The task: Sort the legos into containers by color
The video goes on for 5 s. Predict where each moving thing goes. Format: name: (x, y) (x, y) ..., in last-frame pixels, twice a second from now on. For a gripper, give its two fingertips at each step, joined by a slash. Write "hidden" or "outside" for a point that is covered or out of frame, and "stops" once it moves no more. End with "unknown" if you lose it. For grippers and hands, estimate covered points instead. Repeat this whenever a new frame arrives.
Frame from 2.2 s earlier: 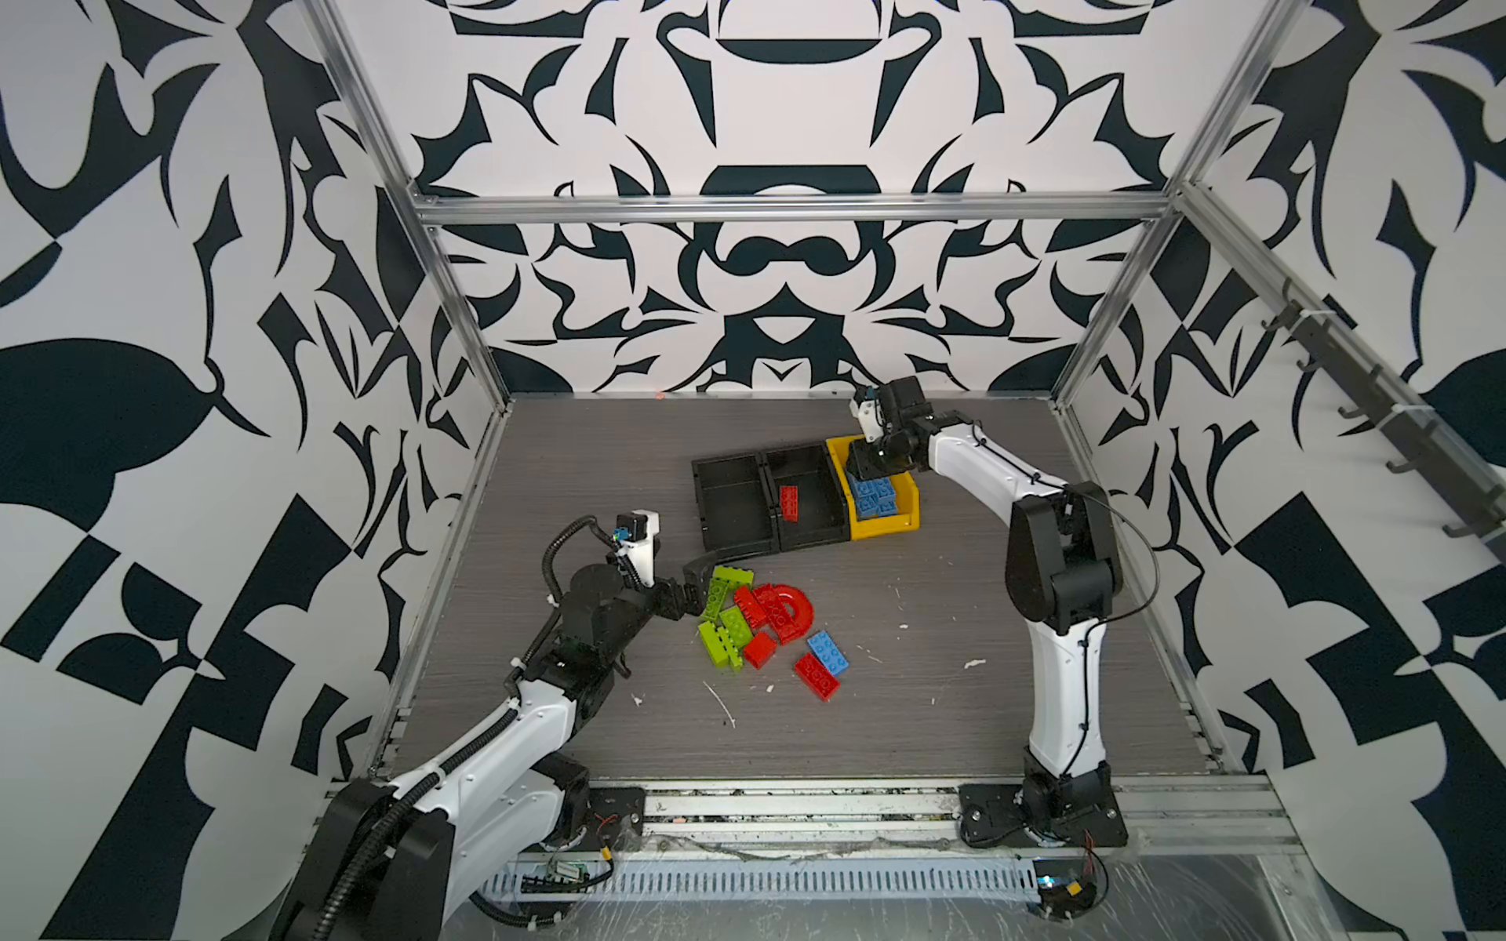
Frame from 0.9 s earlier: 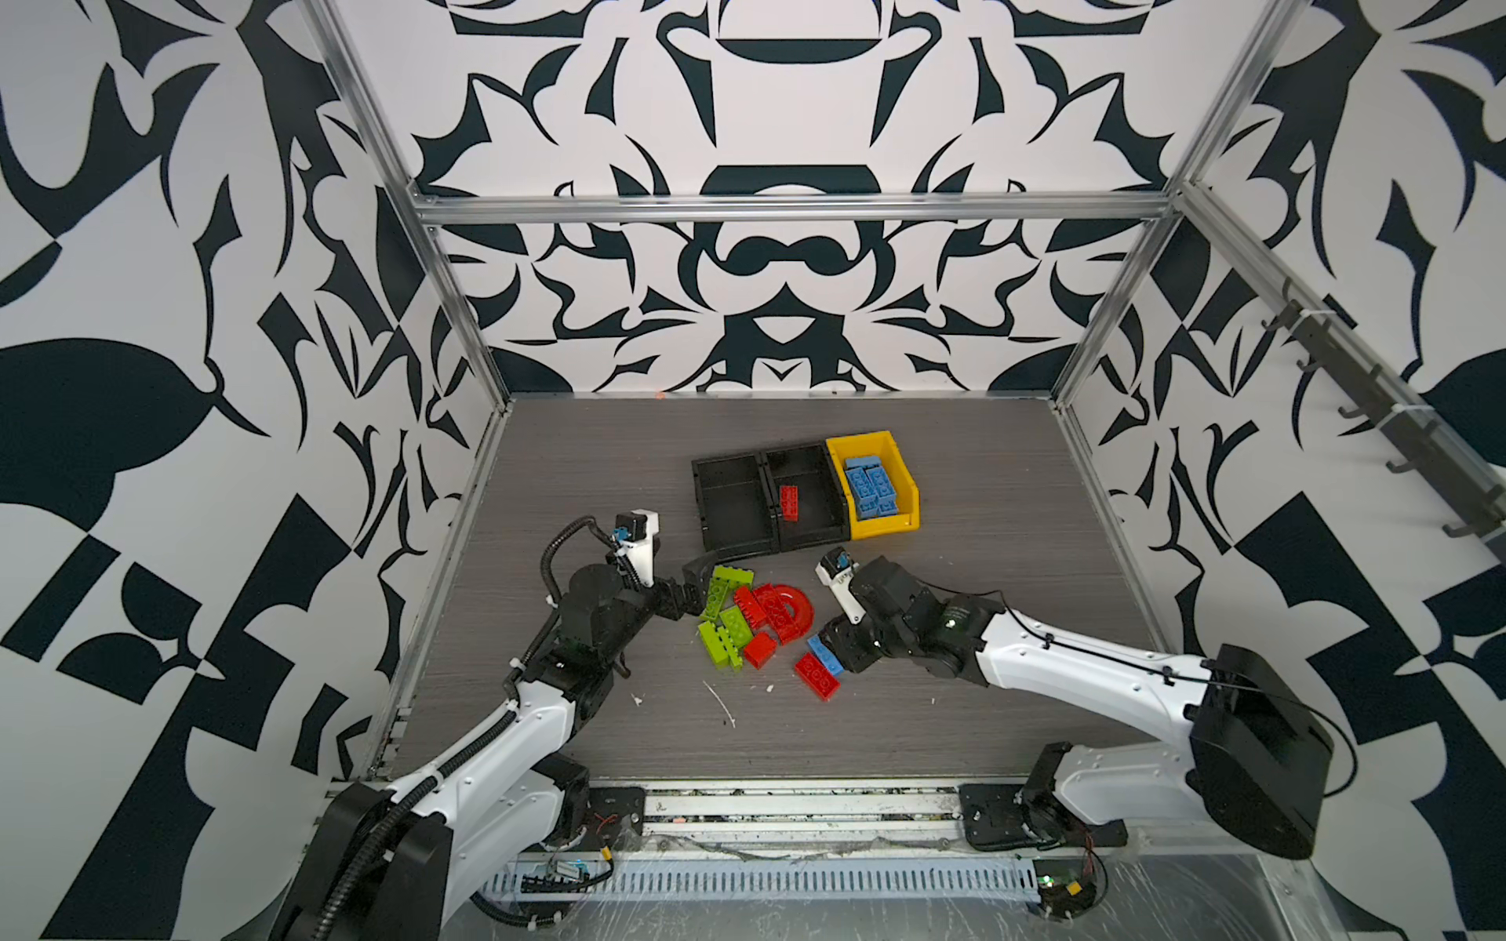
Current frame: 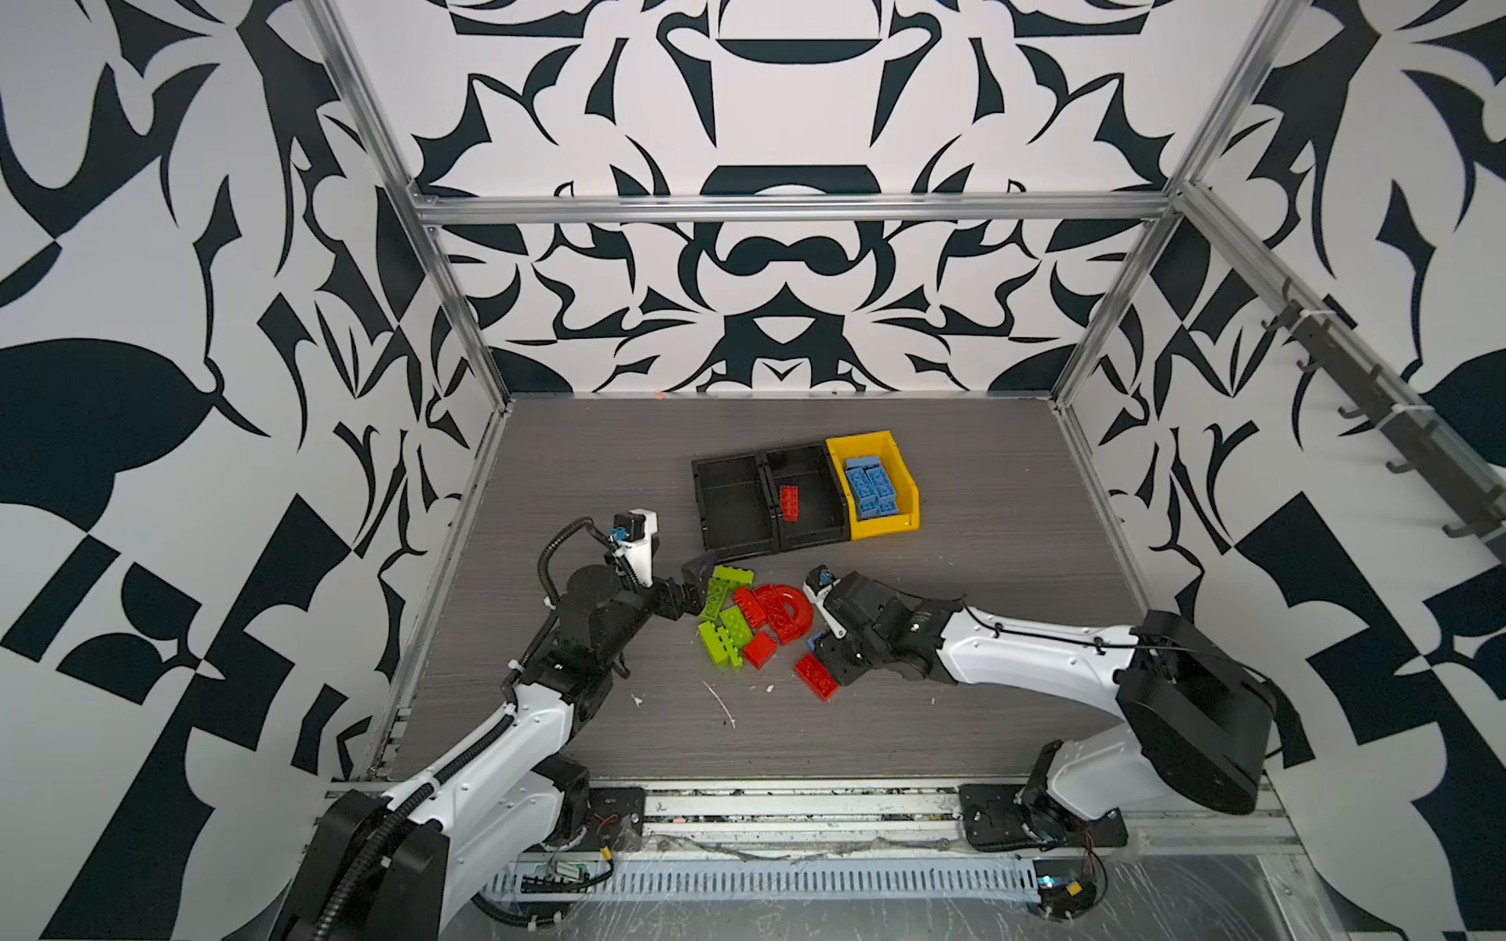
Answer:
blue lego brick: (826, 652) (828, 650) (835, 645) hidden hidden hidden hidden (861, 478) stops
robot's right gripper: (818, 654)/(841, 638) (824, 649)/(849, 635) (834, 626)/(863, 613) (823, 641)/(851, 627) (822, 647)/(845, 634) (830, 630)/(848, 621) (872, 494)/(891, 489) (862, 448)/(878, 444) (865, 461)/(881, 457) (860, 460)/(889, 454) (841, 541)/(869, 528)

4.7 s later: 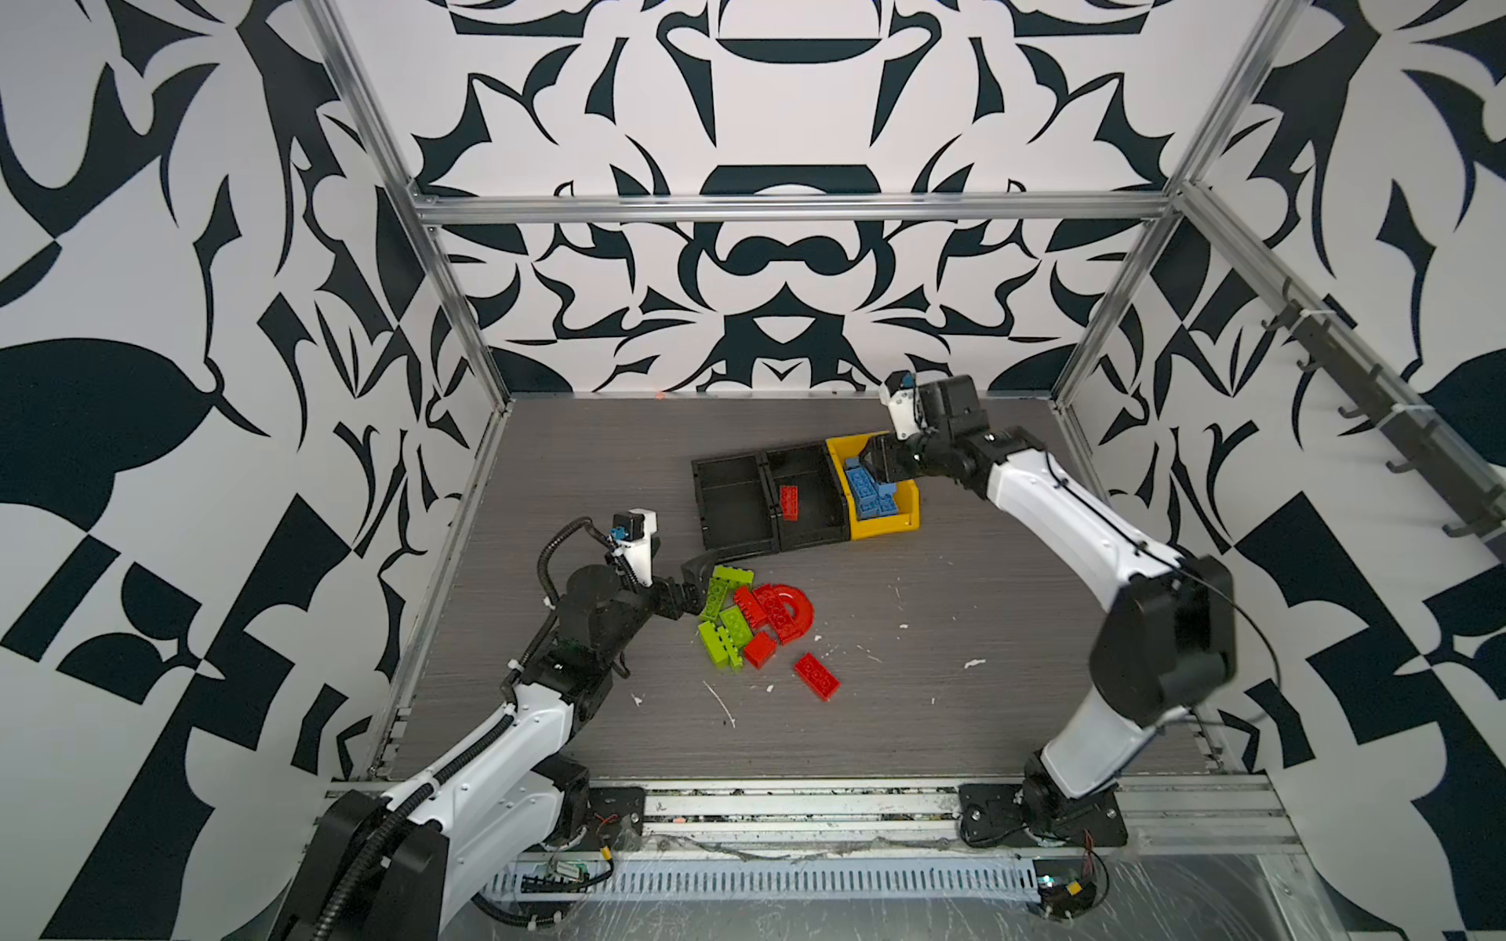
long red lego brick: (814, 675) (814, 675) (814, 675) (814, 675) hidden hidden hidden hidden (802, 489) hidden hidden
robot's right gripper: (859, 460)/(889, 454) (836, 592)/(863, 572) (841, 633)/(868, 610) (813, 680)/(838, 652) (809, 687)/(832, 661) (811, 684)/(827, 667) (813, 674)/(827, 660) (815, 552)/(833, 543) (798, 491)/(814, 484) stops

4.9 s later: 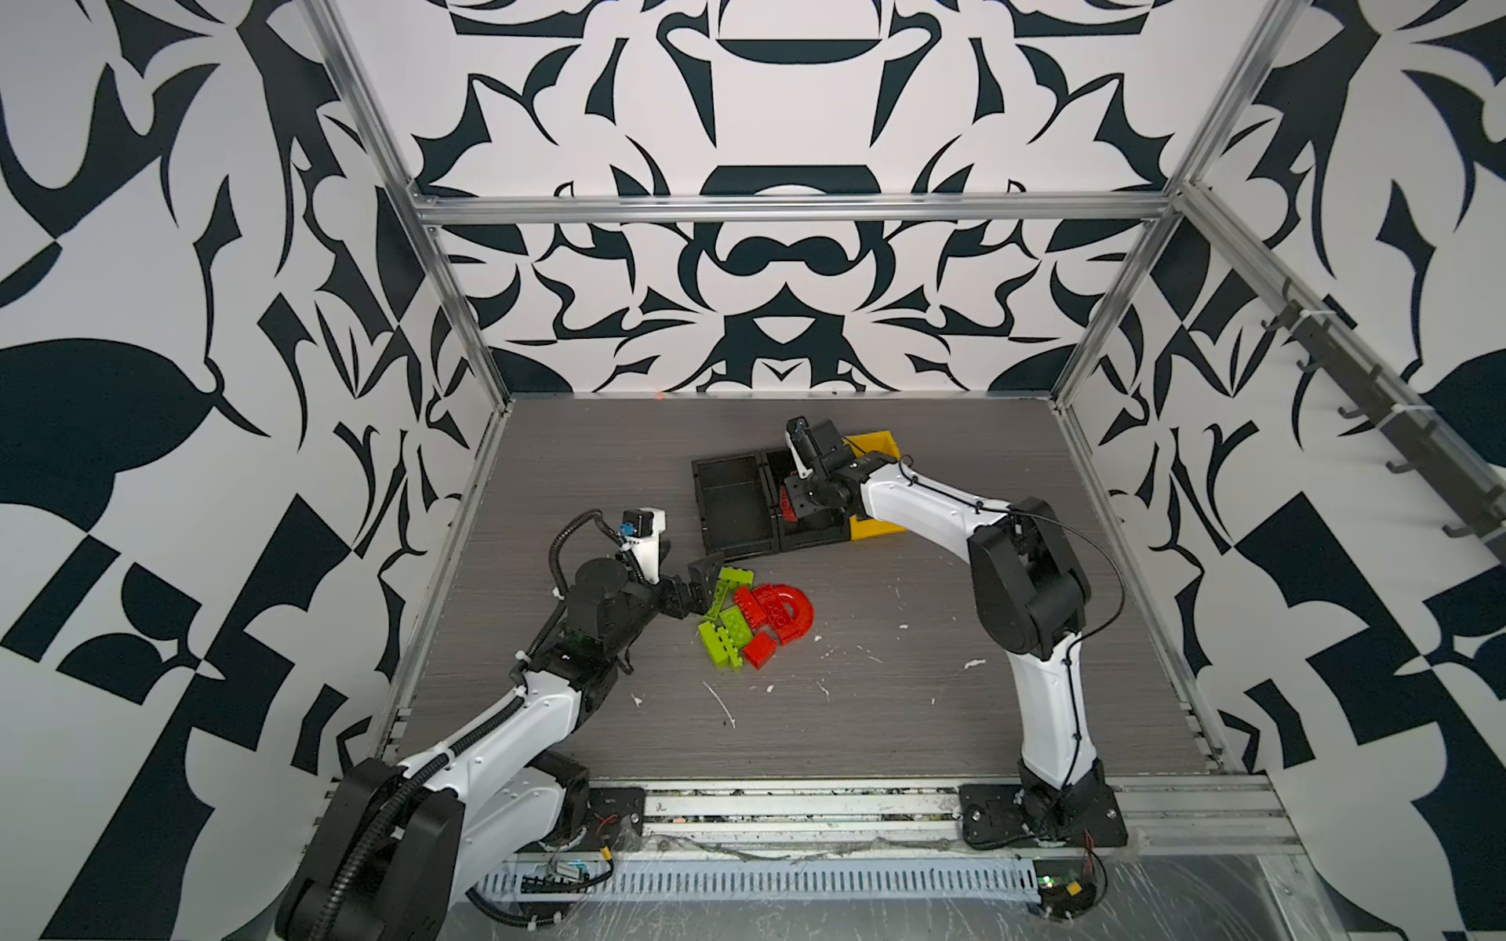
robot's right gripper: (797, 491)/(813, 485) (793, 492)/(819, 484) (777, 518)/(805, 507) (770, 597)/(797, 583) (771, 614)/(794, 602) (772, 621)/(792, 610) (764, 612)/(786, 600) (758, 610)/(780, 598) (773, 626)/(796, 613) (767, 623)/(789, 610) (769, 616)/(785, 606)

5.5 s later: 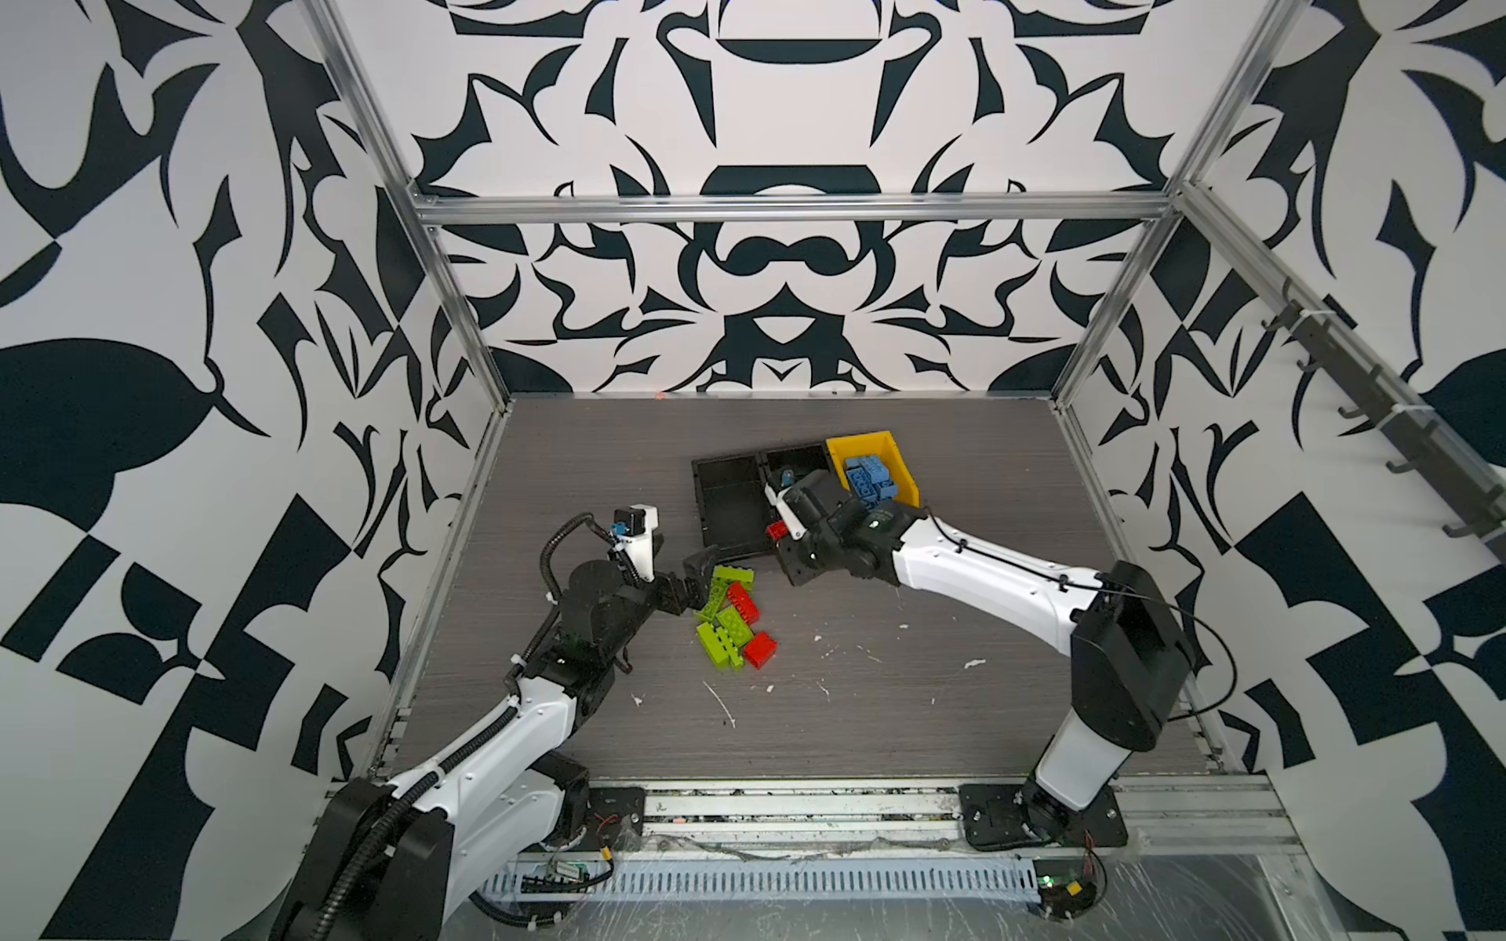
red lego arch: (795, 543) (807, 476) (805, 490) stops
robot's right gripper: (781, 555)/(797, 547) (783, 479)/(799, 473) (787, 488)/(802, 483) (786, 488)/(805, 482) (786, 483)/(811, 475) (752, 611)/(776, 587) (754, 650)/(777, 623) (750, 665)/(773, 636) (751, 669)/(774, 640) (741, 664)/(764, 635) (743, 656)/(763, 633)

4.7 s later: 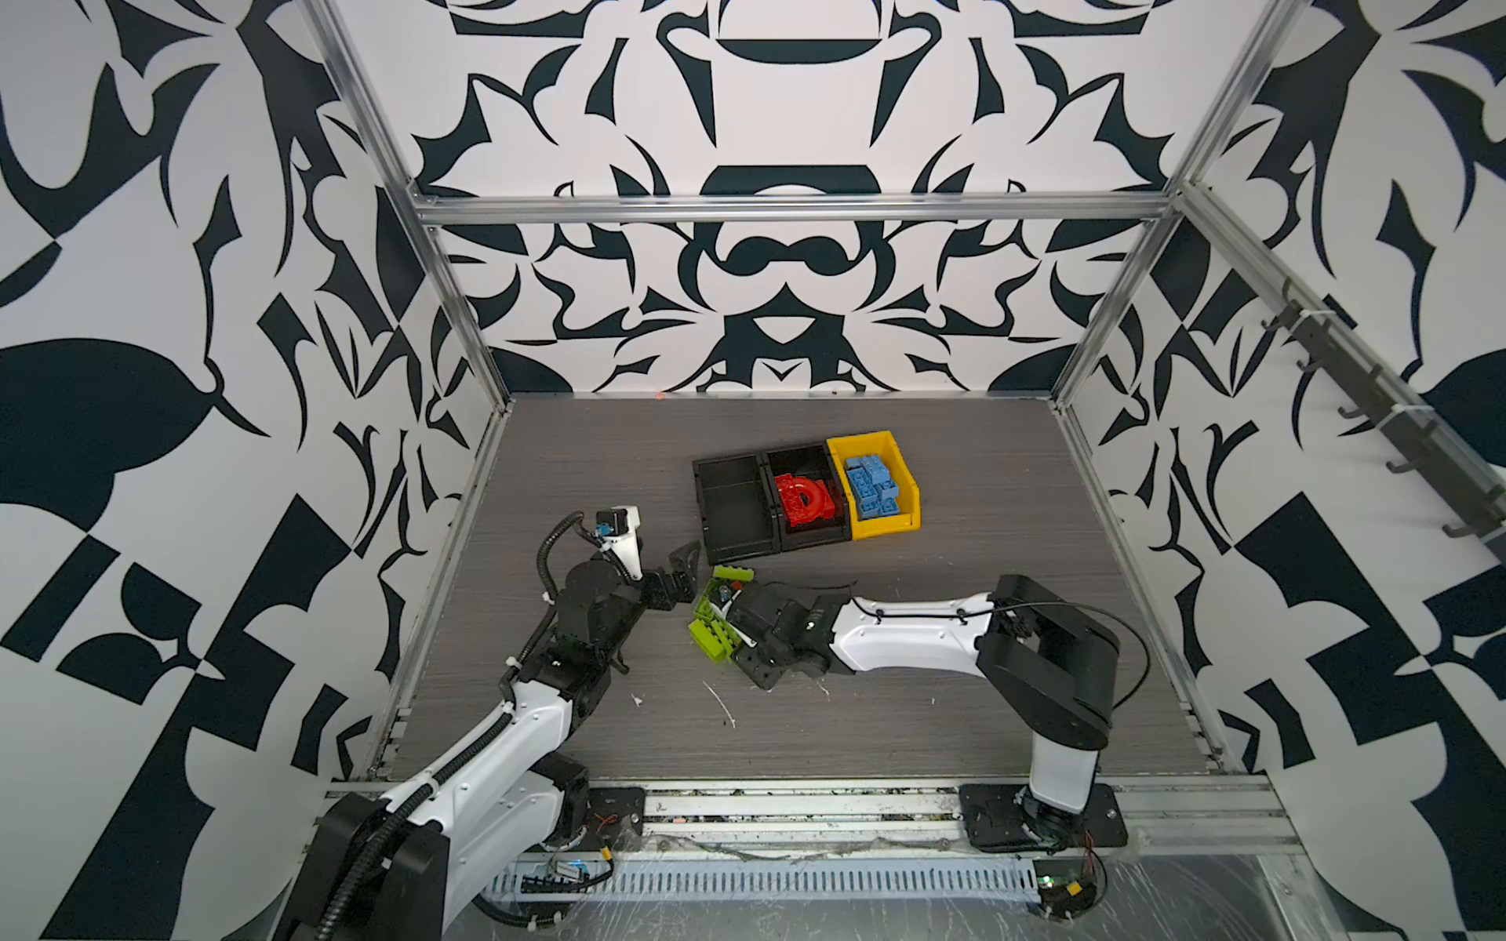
robot's right gripper: (742, 660)/(763, 634) (752, 650)/(771, 630) (783, 595)/(805, 579) (801, 496)/(822, 485) (799, 470)/(820, 461) (797, 465)/(820, 457) (794, 463)/(824, 452) (765, 513)/(796, 495) (748, 577)/(777, 559) (740, 599)/(768, 581) (733, 605)/(759, 588)

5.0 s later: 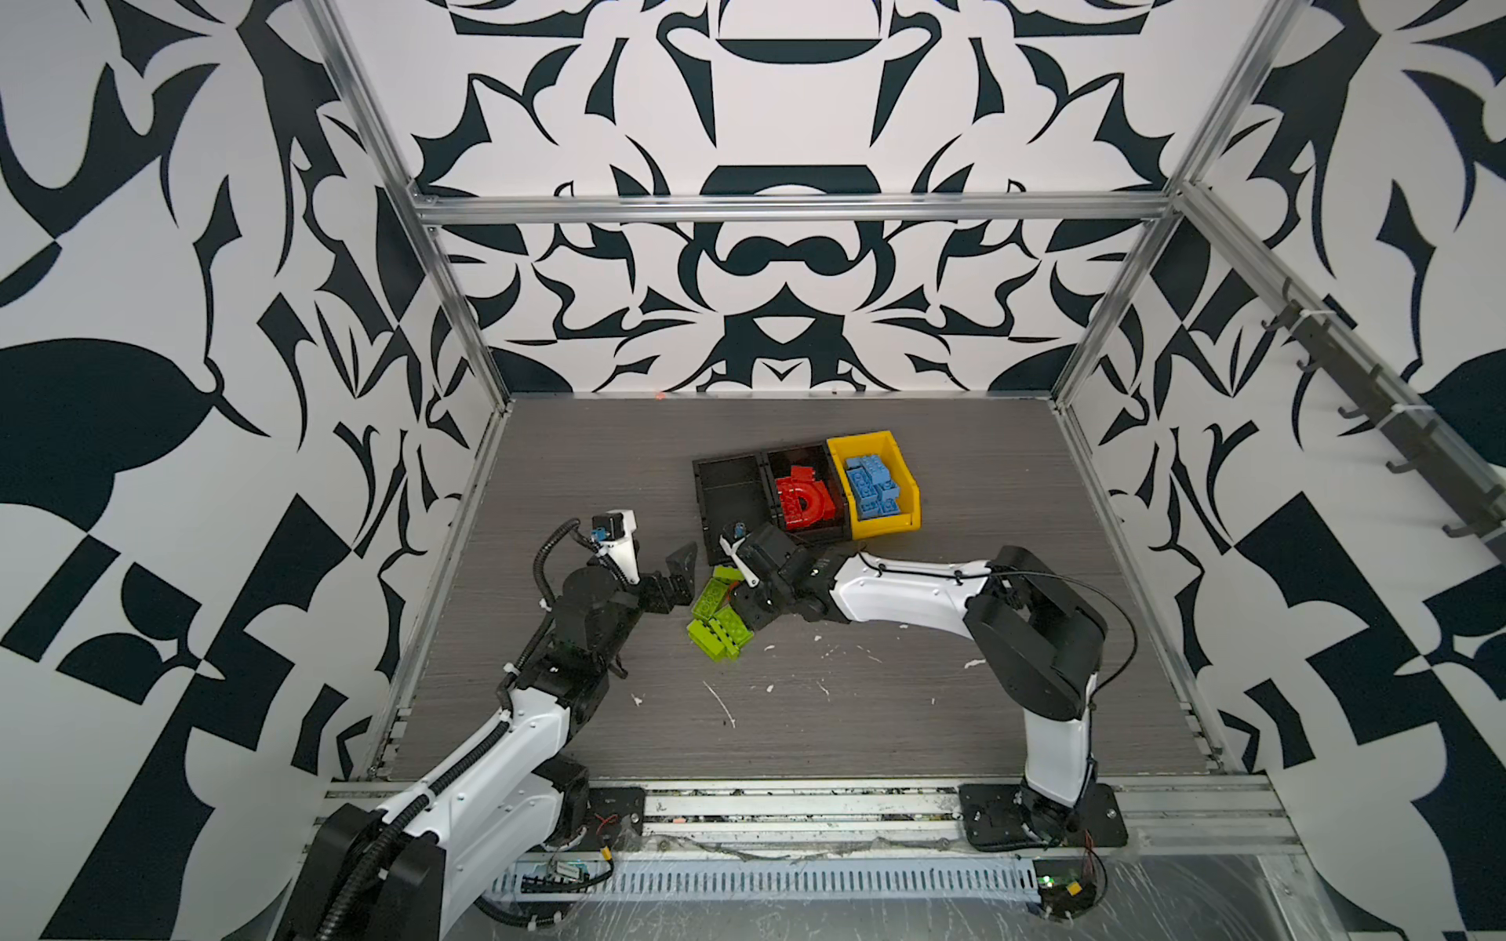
robot's left gripper: (638, 543)/(694, 545) (638, 543)/(694, 545) (638, 544)/(694, 546) (638, 544)/(694, 546) (638, 544)/(694, 546) (635, 545)/(691, 546) (632, 547)/(688, 546) (643, 562)/(697, 555) (647, 623)/(700, 611) (669, 644)/(711, 632) (682, 646)/(720, 635)
robot's right gripper: (733, 605)/(759, 588) (736, 602)/(751, 592) (744, 604)/(756, 596) (773, 549)/(785, 543) (815, 474)/(826, 472) (805, 468)/(815, 465) (798, 467)/(824, 461) (843, 495)/(874, 480) (854, 554)/(883, 542) stops

